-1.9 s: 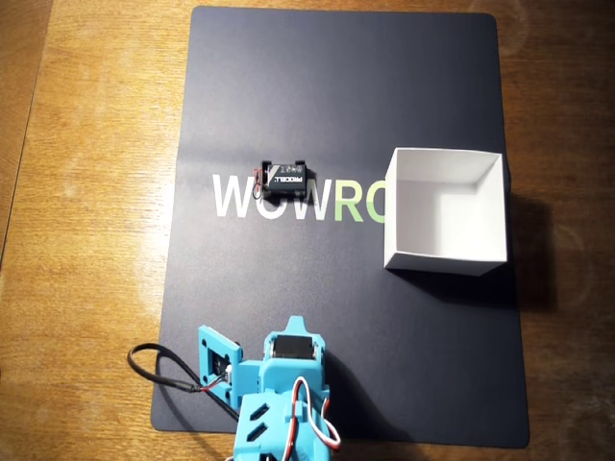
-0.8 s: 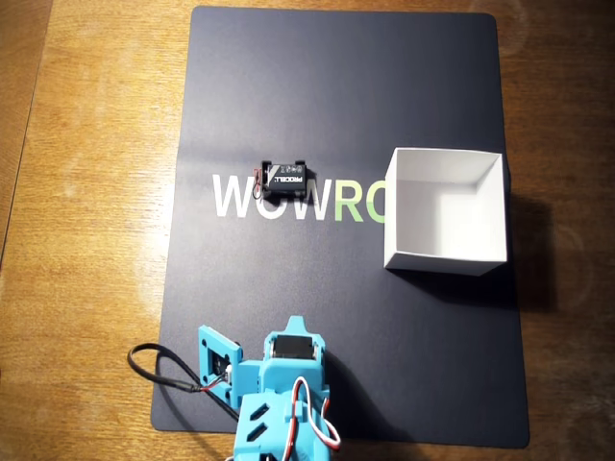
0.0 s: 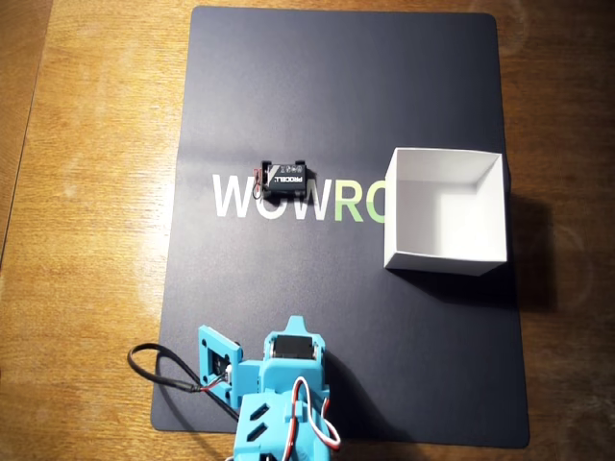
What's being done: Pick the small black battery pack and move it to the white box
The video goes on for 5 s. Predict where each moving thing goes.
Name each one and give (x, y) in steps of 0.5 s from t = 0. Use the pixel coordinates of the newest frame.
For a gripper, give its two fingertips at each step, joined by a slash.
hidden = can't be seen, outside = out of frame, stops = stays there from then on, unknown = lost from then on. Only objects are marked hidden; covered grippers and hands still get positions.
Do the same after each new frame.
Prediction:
blue robot gripper: (296, 319)/(296, 332) (296, 319)/(296, 332) (296, 319)/(296, 332) (293, 316)/(293, 330) (290, 314)/(290, 327) (289, 312)/(289, 326) (280, 291)/(281, 304) (272, 210)/(274, 223) (259, 184)/(262, 198) (282, 173)/(283, 205) (280, 165)/(285, 209)

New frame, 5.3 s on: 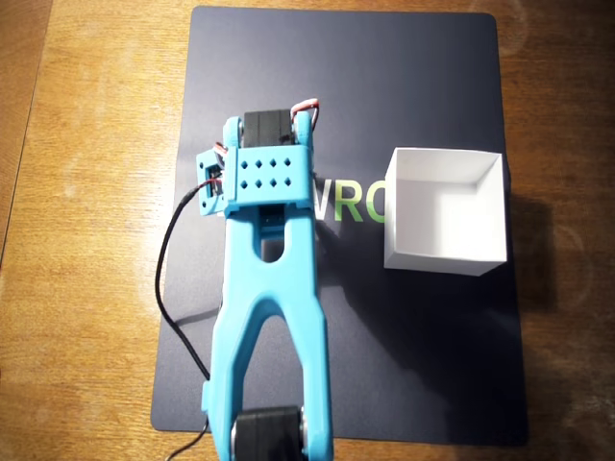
small black battery pack: hidden hidden hidden (284, 180) hidden hidden hidden hidden (283, 196) stops
blue robot gripper: (280, 160)/(285, 211) (282, 159)/(289, 213) (281, 154)/(283, 209) (273, 158)/(276, 211) (279, 160)/(283, 212) (283, 163)/(288, 214) (282, 166)/(291, 216) (282, 171)/(289, 216) (276, 178)/(279, 215) stops

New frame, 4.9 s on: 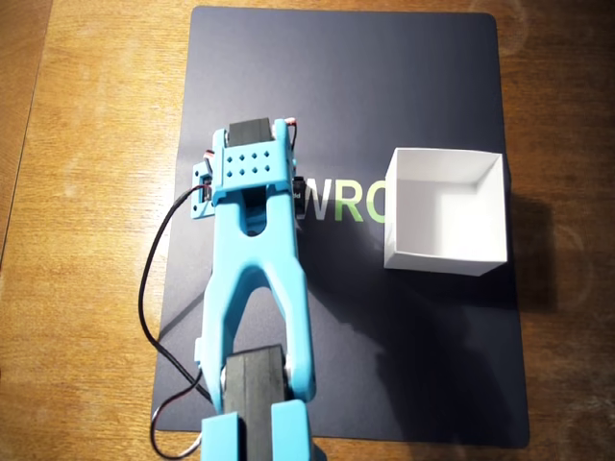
blue robot gripper: (273, 179)/(275, 214) (271, 180)/(274, 215) (270, 171)/(272, 208) (291, 155)/(294, 197) (354, 154)/(352, 199) (404, 166)/(400, 212) (421, 175)/(419, 220) (420, 192)/(418, 235) (418, 199)/(414, 242) (423, 204)/(416, 250) (416, 181)/(409, 240)

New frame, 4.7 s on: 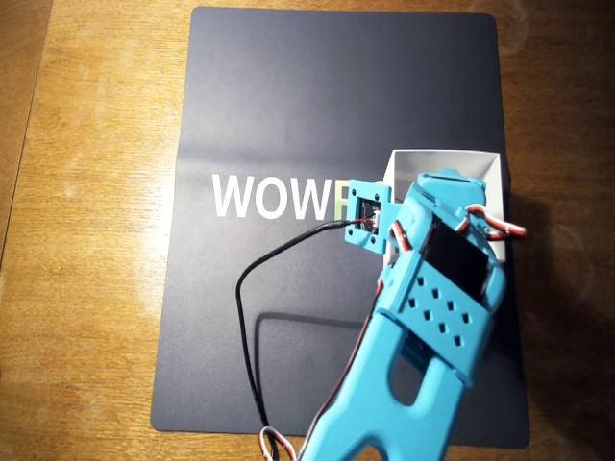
blue robot gripper: (428, 206)/(419, 253) (408, 165)/(403, 231) (329, 156)/(327, 225) (320, 181)/(316, 249) (306, 223)/(305, 291) (307, 253)/(304, 317) (314, 273)/(309, 329) (316, 284)/(311, 333) (316, 294)/(312, 334) (315, 313)/(312, 334) (314, 319)/(312, 334)

